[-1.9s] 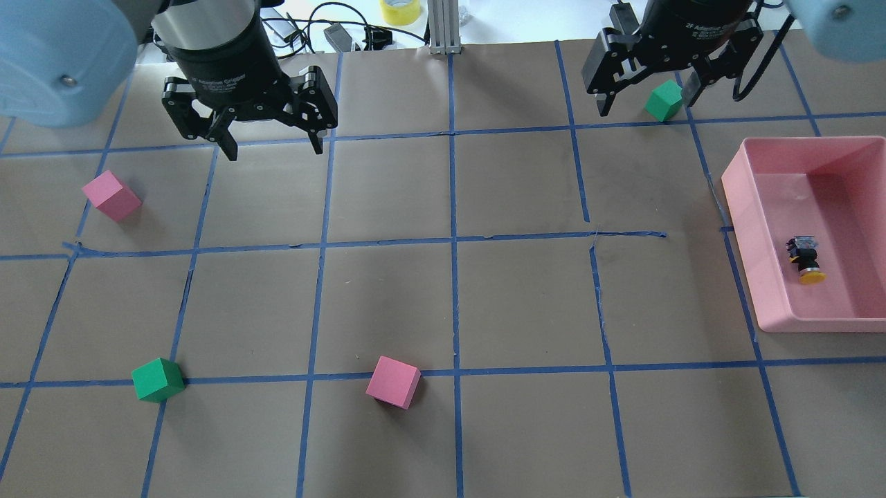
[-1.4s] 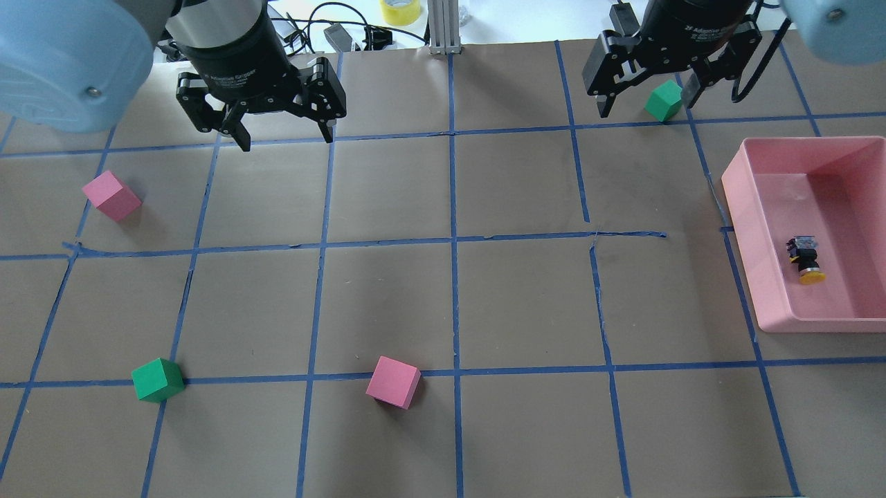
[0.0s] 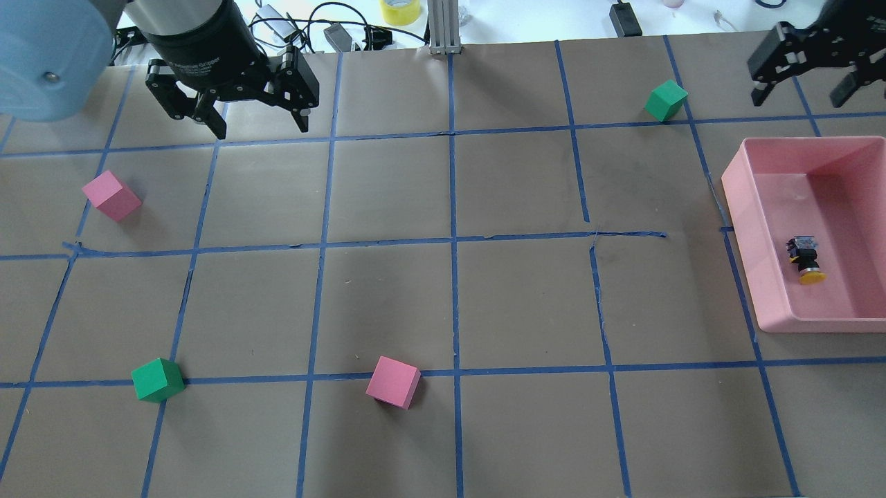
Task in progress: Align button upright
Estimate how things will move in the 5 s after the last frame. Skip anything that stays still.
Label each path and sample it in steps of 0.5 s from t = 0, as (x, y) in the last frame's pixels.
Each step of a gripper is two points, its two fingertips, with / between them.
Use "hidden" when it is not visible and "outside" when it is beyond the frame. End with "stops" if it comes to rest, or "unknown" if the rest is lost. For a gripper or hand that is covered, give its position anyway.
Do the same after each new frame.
robot's right gripper: (757, 100)/(830, 102) (823, 127)/outside (846, 157)/outside (841, 165)/outside (834, 172)/outside (806, 201)/(861, 203) (794, 214)/(847, 214) (787, 221)/(840, 222) (784, 229)/(836, 230) stops

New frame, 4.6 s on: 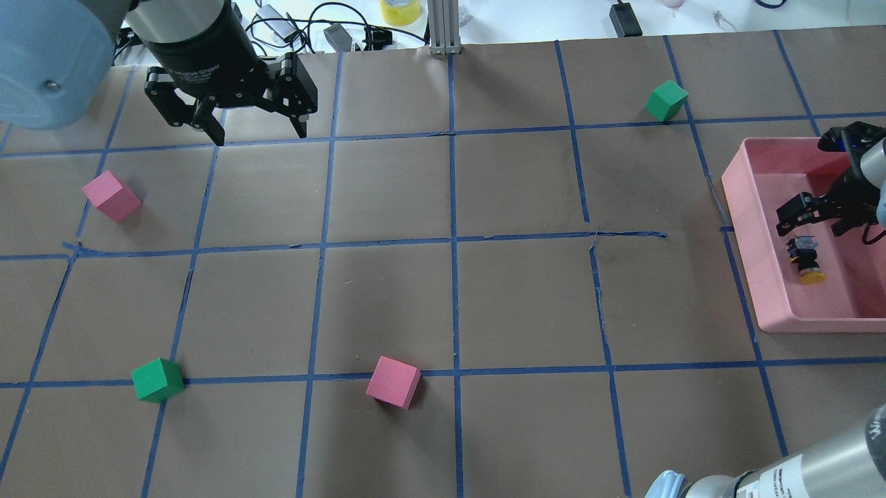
black push button with yellow cap: (806, 259) (806, 259) (806, 259) (806, 259) (806, 259) (809, 260) (815, 263) (833, 245) (851, 195) (724, 175) (571, 161)
robot's left gripper: (225, 140)/(301, 132) (224, 139)/(300, 132) (226, 139)/(301, 132) (230, 143)/(305, 137) (236, 156)/(309, 151) (232, 151)/(305, 144) (243, 153)/(315, 145) (239, 153)/(312, 146) (234, 148)/(309, 141) stops
robot's right gripper: (781, 231)/(833, 232) (780, 233)/(832, 233) (779, 238)/(830, 239) (777, 243)/(828, 243) (781, 245)/(826, 245) (788, 249)/(826, 248) (802, 254)/(824, 253) (816, 238)/(839, 236) (842, 186)/(868, 183) (741, 131)/(767, 128) (556, 149)/(581, 150)

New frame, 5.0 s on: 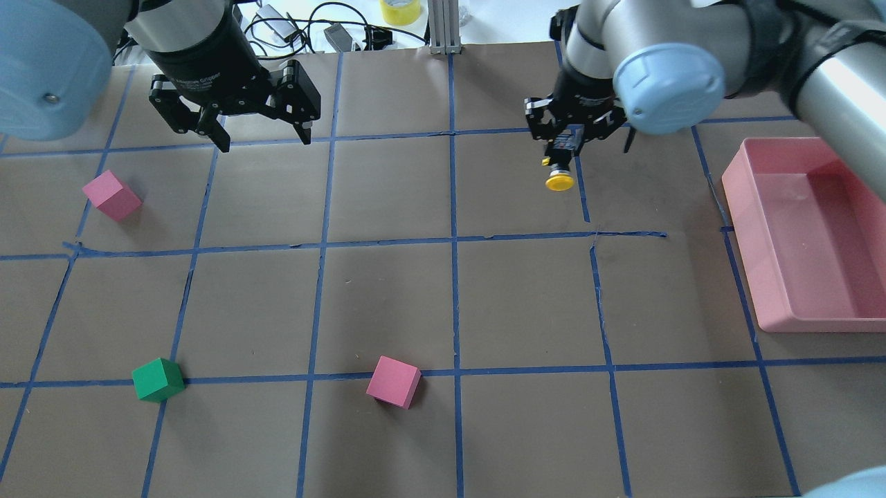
black push button with yellow cap: (562, 160) (522, 185) (482, 209) (443, 233) (445, 238) (446, 240) (446, 241) (446, 241) (446, 241) hidden hidden
robot's left gripper: (231, 146)/(305, 139) (231, 146)/(305, 139) (232, 148)/(306, 141) (233, 148)/(307, 140) (233, 148)/(307, 141) (234, 149)/(308, 142) (236, 145)/(310, 138) (261, 146)/(329, 138) (328, 174)/(389, 174) (368, 219)/(423, 217) (399, 230)/(450, 229)
robot's right gripper: (547, 152)/(573, 152) (450, 194)/(473, 195) (430, 213)/(451, 212) (433, 223)/(453, 222) (433, 229)/(453, 228) (427, 221)/(464, 219) (447, 191)/(499, 187) (595, 158)/(660, 154) (646, 142)/(724, 138) (650, 128)/(730, 123) (645, 125)/(725, 120)

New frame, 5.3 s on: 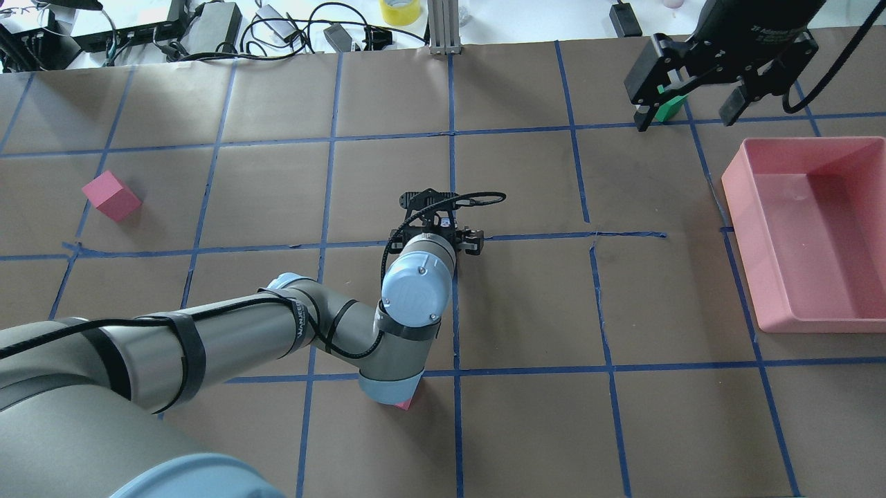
black push button with yellow cap: hidden hidden hidden hidden hidden hidden hidden hidden (469, 203) (463, 207) (456, 216)
robot's left gripper: (414, 229)/(463, 229) (422, 239)/(468, 240) (435, 242)/(461, 243) (433, 248)/(460, 249) (429, 247)/(466, 248) (441, 244)/(459, 245) (441, 212)/(460, 212) (443, 205)/(462, 199) (459, 216)/(472, 201) (465, 216)/(475, 200) (455, 231)/(462, 214)

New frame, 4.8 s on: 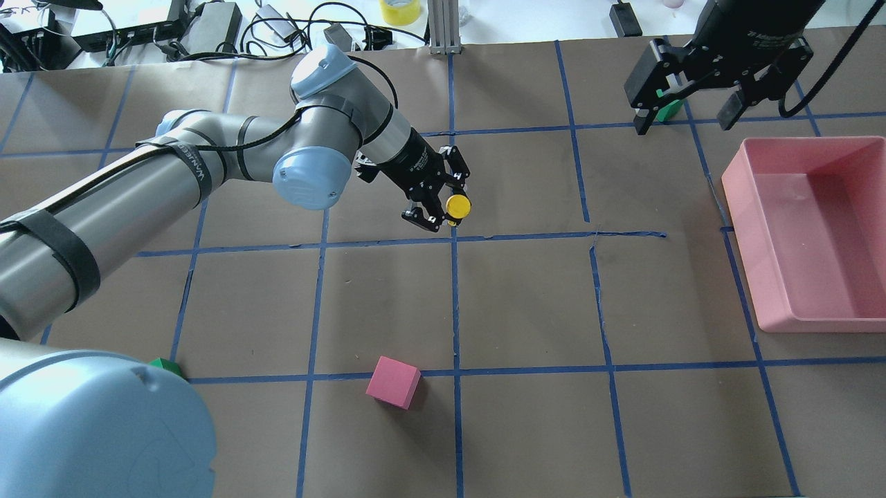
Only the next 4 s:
black push button with yellow cap: (457, 210) (455, 221) stops
robot's left gripper: (458, 223)/(467, 207) (458, 237)/(464, 221) (454, 238)/(459, 222) (453, 240)/(459, 224) (450, 241)/(459, 215) (433, 213)/(449, 167) (394, 180)/(424, 128) (283, 171)/(352, 145) (210, 147)/(288, 143)

